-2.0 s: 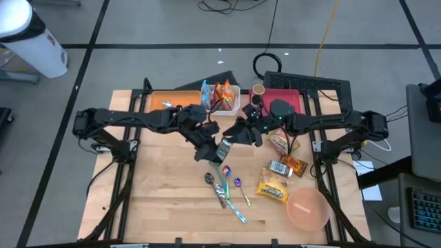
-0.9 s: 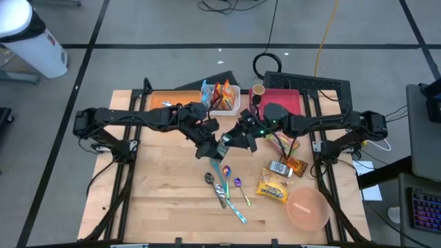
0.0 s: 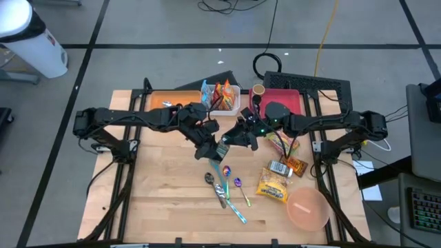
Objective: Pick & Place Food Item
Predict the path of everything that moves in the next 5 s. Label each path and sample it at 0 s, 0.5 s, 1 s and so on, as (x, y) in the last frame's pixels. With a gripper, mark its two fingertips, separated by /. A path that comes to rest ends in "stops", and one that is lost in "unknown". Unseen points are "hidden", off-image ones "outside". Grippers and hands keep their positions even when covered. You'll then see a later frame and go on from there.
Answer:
green-lidded spice jar: (222, 149) (222, 149) (222, 145) (223, 139) (238, 131) (254, 114) (270, 85) (278, 84) (282, 84) (282, 86) (282, 88)
robot's left gripper: (222, 155)/(222, 160) (222, 154)/(222, 161) (221, 147)/(220, 152) (213, 131)/(210, 137) (196, 98)/(195, 105) (191, 85)/(194, 90) (191, 80)/(194, 85) stops
robot's right gripper: (225, 142)/(223, 137) (225, 142)/(223, 137) (225, 141)/(223, 136) (229, 129)/(227, 125) (244, 122)/(242, 118) (260, 108)/(261, 103) (270, 80)/(274, 74) (277, 80)/(283, 74) (279, 80)/(286, 75) (280, 83)/(286, 77) (279, 85)/(284, 79)

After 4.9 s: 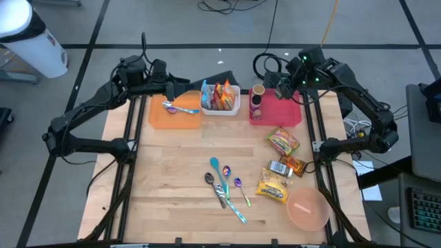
green-lidded spice jar: (282, 88) (281, 90) (278, 92) (275, 93) (273, 95) (270, 97) stops
robot's right gripper: (279, 85)/(284, 79) (277, 87)/(282, 81) (279, 86)/(285, 80) (272, 90)/(279, 86) (271, 93)/(278, 89) (270, 92)/(277, 90) (270, 91)/(277, 90) (269, 92)/(277, 90) (267, 91)/(275, 89) (267, 91)/(275, 89) (267, 88)/(274, 85)

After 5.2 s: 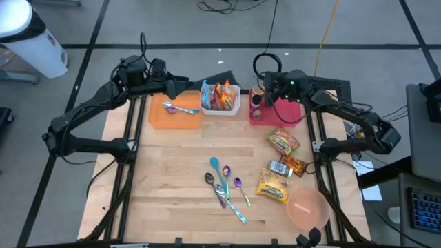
robot's left gripper: (189, 79)/(194, 83) (189, 79)/(194, 83) (189, 78)/(193, 82) (189, 78)/(193, 82) (190, 84)/(194, 88) (197, 107)/(197, 115) (204, 142)/(204, 152) (203, 169)/(204, 180) (203, 180)/(209, 187) (200, 169)/(208, 174) (206, 178)/(214, 183)
robot's right gripper: (265, 88)/(271, 84) (267, 103)/(273, 99) (268, 107)/(274, 104) (269, 102)/(275, 99) (265, 109)/(271, 106) (249, 118)/(251, 114) (234, 136)/(234, 131) (237, 159)/(238, 153) (245, 172)/(245, 164) (247, 178)/(246, 170) (247, 178)/(246, 170)

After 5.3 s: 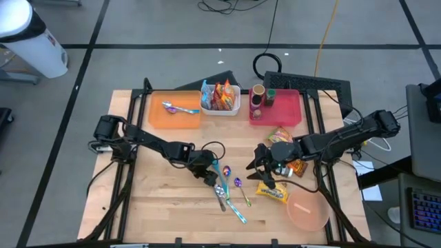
dark metal spoon: (216, 192) (212, 189) (201, 182) (190, 151) (183, 126) (177, 109) (175, 105) (178, 102) (179, 108) stops
robot's left gripper: (208, 179)/(215, 184) (209, 178)/(210, 178) (196, 167)/(196, 167) (182, 136)/(182, 137) (167, 115)/(167, 115) (159, 102)/(160, 102) (157, 97)/(157, 97) (164, 95)/(165, 95) (166, 104)/(166, 104) (165, 108)/(166, 108) (166, 112)/(167, 111)
robot's right gripper: (247, 178)/(246, 170) (247, 177)/(246, 169) (247, 178)/(246, 169) (247, 178)/(246, 169) (247, 177)/(246, 169) (239, 164)/(239, 156) (237, 154)/(238, 147) (237, 149)/(238, 142) (237, 146)/(239, 139) stops

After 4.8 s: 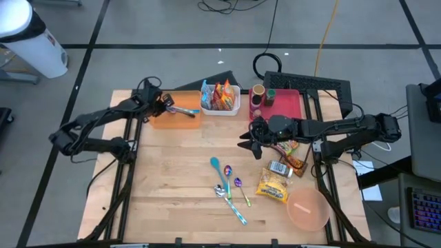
robot's left gripper: (165, 109)/(165, 109) (167, 111)/(167, 111) (164, 112)/(165, 111) (165, 112)/(167, 110) (181, 99)/(182, 97) (145, 87)/(142, 88) (167, 101)/(164, 103) (218, 141)/(218, 143) (230, 169)/(231, 170) (238, 157)/(238, 159) (243, 144)/(244, 148)
robot's right gripper: (237, 144)/(239, 138) (237, 144)/(239, 138) (237, 144)/(239, 138) (237, 144)/(239, 138) (237, 144)/(239, 138) (237, 145)/(239, 139) (238, 149)/(239, 144) (241, 158)/(240, 152) (242, 162)/(240, 156) (250, 156)/(246, 148) (273, 151)/(271, 141)

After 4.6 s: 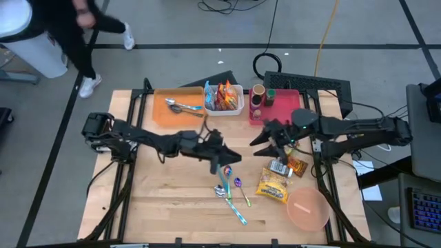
pink and green snack packet: (283, 141) (283, 141) (283, 141) (283, 141) (283, 141) (283, 141) (283, 141) (282, 141) (279, 144) (266, 147) (252, 137)
robot's left gripper: (242, 158)/(242, 160) (243, 139)/(244, 143) (243, 135)/(244, 138) (244, 144)/(245, 146) (248, 153)/(248, 154) (247, 144)/(248, 148) (248, 142)/(249, 148) (248, 143)/(249, 149) (248, 144)/(249, 150) (250, 141)/(252, 147) (253, 147)/(254, 153)
robot's right gripper: (253, 154)/(250, 145) (277, 153)/(276, 143) (290, 160)/(288, 151) (287, 160)/(284, 152) (287, 160)/(284, 151) (287, 160)/(284, 151) (287, 159)/(285, 151) (288, 152)/(287, 148) (285, 149)/(285, 149) (269, 146)/(269, 146) (254, 133)/(254, 133)

